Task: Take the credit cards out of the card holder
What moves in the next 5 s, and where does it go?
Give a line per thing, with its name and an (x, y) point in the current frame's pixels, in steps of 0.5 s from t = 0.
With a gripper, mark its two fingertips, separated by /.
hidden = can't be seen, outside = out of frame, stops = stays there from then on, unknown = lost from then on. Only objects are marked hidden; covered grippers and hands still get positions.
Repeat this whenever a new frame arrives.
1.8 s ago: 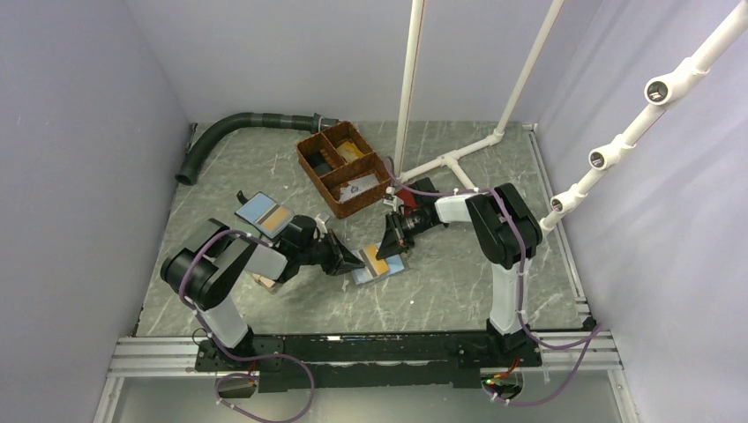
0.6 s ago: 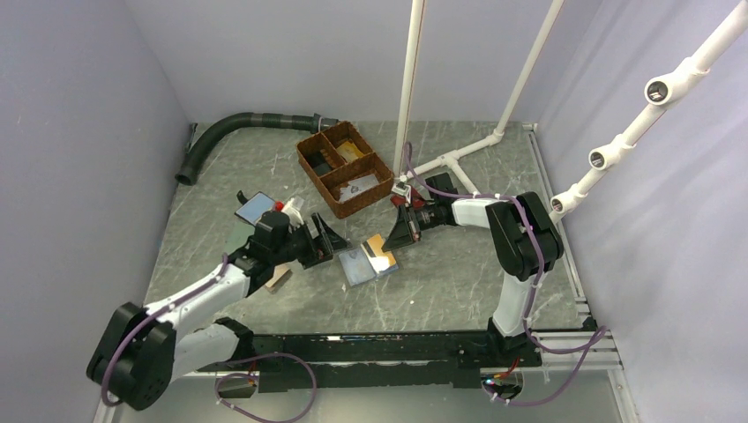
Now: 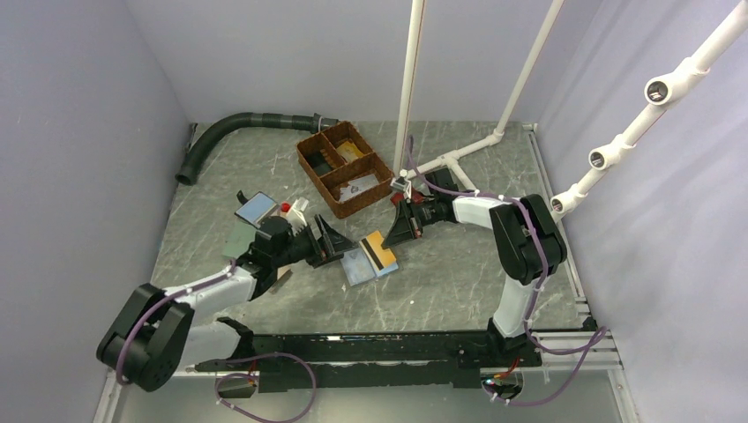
orange credit card: (378, 250) (378, 254) (378, 255) (343, 235) (317, 209) (312, 183) (312, 151) (328, 141) (342, 139) (348, 146) (349, 151)
robot's left gripper: (343, 254)/(356, 244) (366, 248)/(369, 245) (369, 246)/(369, 246) (338, 229)/(338, 229) (315, 201)/(315, 201) (309, 178)/(309, 178) (309, 146)/(309, 146) (326, 128)/(326, 128) (336, 128)/(336, 128) (339, 135)/(343, 132) (303, 151)/(321, 144)
robot's right gripper: (381, 246)/(381, 246) (379, 247)/(379, 247) (379, 248)/(379, 248) (383, 249)/(384, 243) (386, 251)/(387, 244) (389, 249)/(391, 241) (395, 238)/(397, 229) (395, 229)/(398, 221) (395, 230)/(398, 222) (396, 227)/(399, 218) (391, 236)/(394, 225)

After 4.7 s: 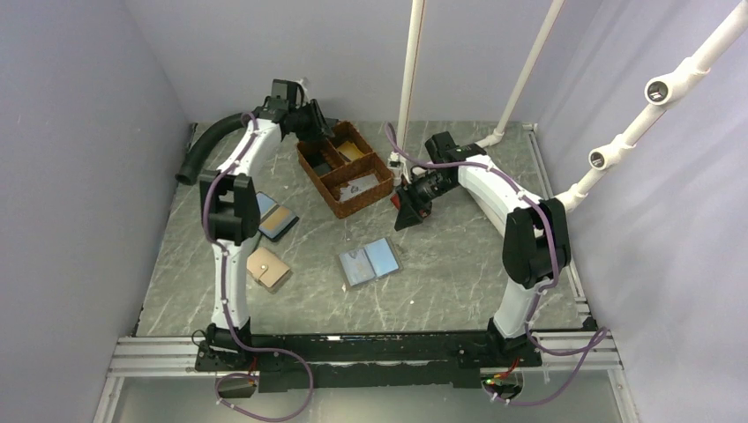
robot's left gripper: (327, 138)/(334, 135) (285, 179)/(309, 170) (322, 256)/(329, 248) (342, 268)/(349, 262) (344, 273)/(352, 265) (348, 273)/(355, 265) (353, 265)/(360, 258) (343, 259)/(353, 251) (351, 261)/(360, 255) (363, 258)/(364, 258) (373, 249)/(377, 246)
robot's right gripper: (396, 228)/(399, 219) (377, 255)/(378, 243) (372, 262)/(374, 259) (371, 261)/(373, 260) (372, 261)/(373, 260) (370, 263)/(371, 262) (367, 265)/(367, 265) (367, 266)/(367, 265) (367, 266)/(367, 265) (373, 249)/(381, 245) (371, 262)/(386, 253)

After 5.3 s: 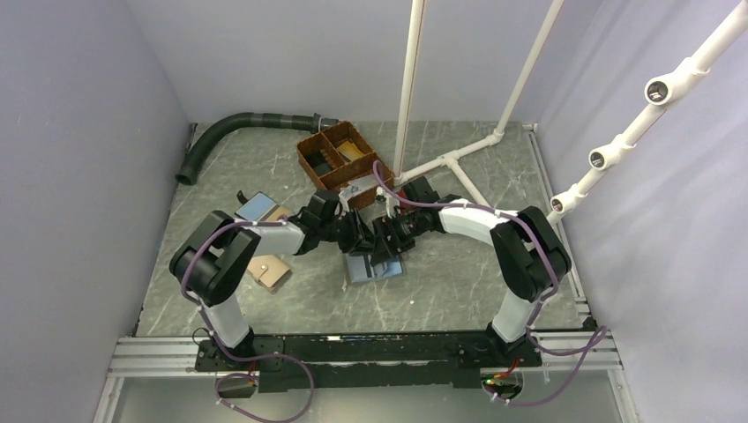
silver credit card: (372, 265) (373, 263) (374, 259) (373, 258) (371, 256) (370, 251) (369, 247) (365, 248) (361, 249) (358, 247) (355, 246)
robot's left gripper: (378, 250)/(383, 246) (373, 246)/(380, 241) (357, 262)/(364, 255) (357, 263)/(365, 255) (360, 257)/(367, 250) (360, 253)/(367, 245) (365, 246)/(369, 240) (367, 242)/(367, 242) (354, 247)/(354, 247) (342, 254)/(342, 254) (343, 253)/(343, 253)
robot's right gripper: (372, 263)/(385, 256) (383, 257)/(383, 256) (384, 257)/(384, 257) (378, 264)/(380, 263) (374, 259)/(374, 259) (373, 252)/(373, 252) (371, 251)/(371, 251) (372, 250)/(372, 251) (374, 251)/(374, 251) (378, 252)/(384, 252) (383, 246)/(390, 239)

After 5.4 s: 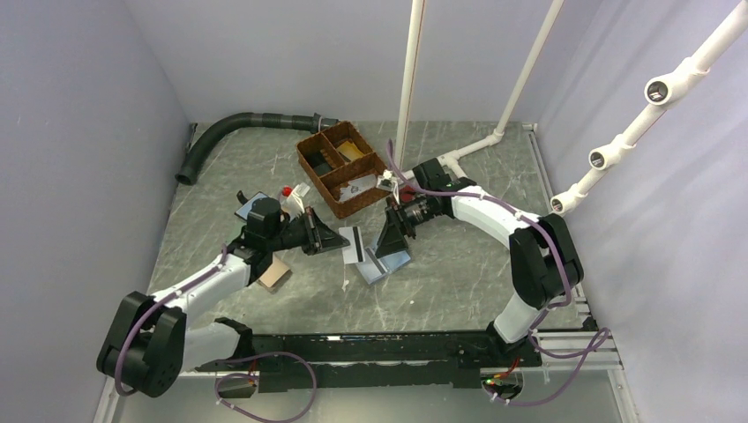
silver credit card: (352, 244) (356, 243) (361, 240) (364, 232) (361, 206) (358, 181) (354, 165) (346, 164) (349, 162) (357, 159) (360, 157)
robot's left gripper: (348, 242)/(348, 242) (353, 241)/(353, 241) (360, 237)/(360, 237) (361, 232)/(363, 233) (320, 232)/(340, 228) (303, 251)/(327, 242) (300, 248)/(326, 240) (298, 245)/(324, 235) (302, 224)/(324, 218) (307, 211)/(328, 204) (303, 211)/(324, 201)
robot's right gripper: (376, 255)/(377, 245) (373, 252)/(372, 242) (372, 249)/(370, 240) (370, 243)/(370, 243) (376, 236)/(376, 236) (376, 190)/(376, 190) (355, 165)/(355, 165) (352, 158)/(352, 158) (357, 169)/(357, 169) (366, 164)/(366, 164) (367, 157)/(367, 157)

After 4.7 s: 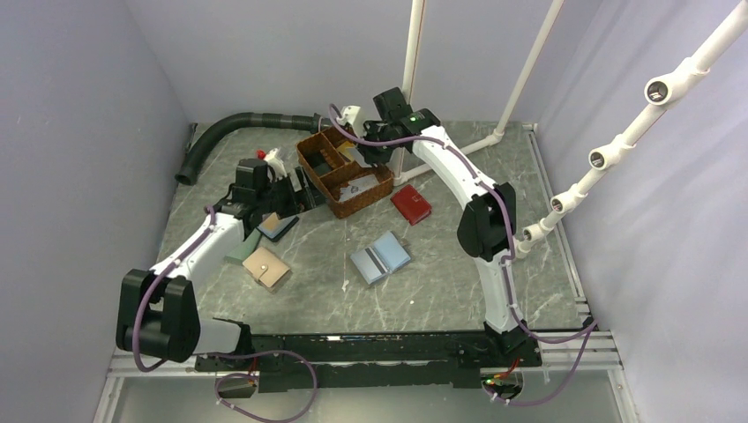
silver credit card: (359, 157) (361, 157) (359, 178) (358, 186) stops
robot's left gripper: (306, 208)/(328, 200) (299, 216)/(321, 206) (297, 215)/(319, 205) (306, 240)/(323, 227) (333, 262)/(347, 249) (348, 271)/(360, 259) (360, 262)/(369, 253) (358, 265)/(367, 258) stops
robot's right gripper: (367, 162)/(367, 162) (368, 160)/(368, 160) (356, 183)/(358, 175) (365, 206)/(368, 198) (384, 256)/(388, 242) (386, 253)/(387, 251) (384, 256)/(385, 255) (381, 259)/(382, 258) (378, 264)/(380, 262) stops

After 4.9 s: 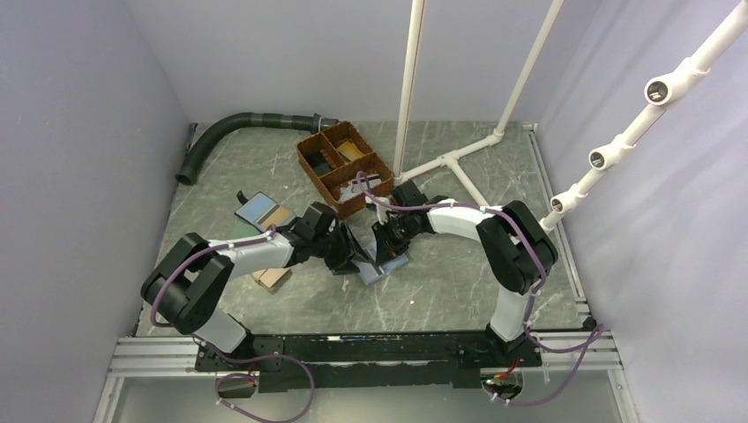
robot's left gripper: (359, 269)/(370, 260) (360, 269)/(370, 261) (360, 266)/(369, 259) (367, 254)/(375, 247) (355, 256)/(365, 248) (353, 265)/(364, 256) (355, 268)/(365, 259) (358, 265)/(367, 257) (365, 255)/(369, 251) stops

